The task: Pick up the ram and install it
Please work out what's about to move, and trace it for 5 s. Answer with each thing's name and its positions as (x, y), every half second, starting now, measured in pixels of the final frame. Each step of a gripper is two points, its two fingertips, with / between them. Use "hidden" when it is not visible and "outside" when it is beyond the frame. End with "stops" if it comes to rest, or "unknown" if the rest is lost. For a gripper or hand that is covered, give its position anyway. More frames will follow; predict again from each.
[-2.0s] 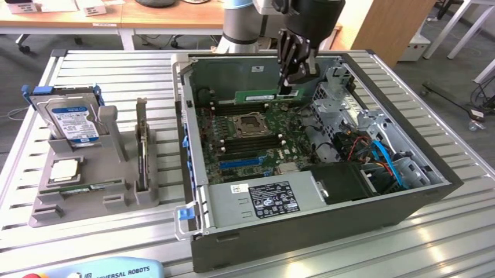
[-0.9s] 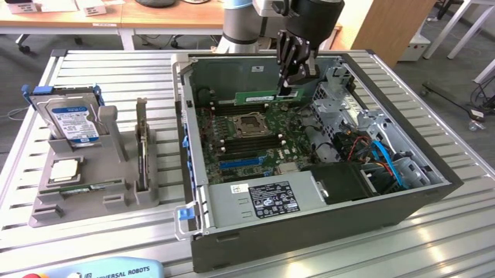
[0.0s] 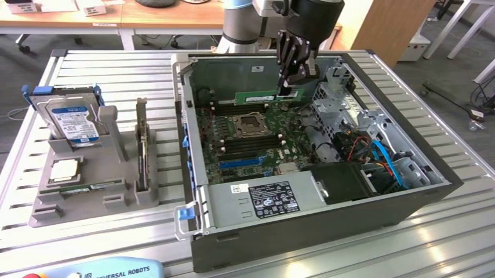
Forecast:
green RAM stick: (268, 97) (268, 98) (268, 100) (268, 101) (268, 103) (267, 105) (267, 106) (266, 108) (266, 109) stops
gripper: (282, 92)/(282, 93) (282, 92)/(282, 93) (281, 94)/(281, 95) (280, 97)/(280, 98) (280, 99)/(280, 99) (279, 100)/(280, 101) (279, 102)/(279, 102) (278, 104)/(278, 104) (278, 105)/(278, 106) stops

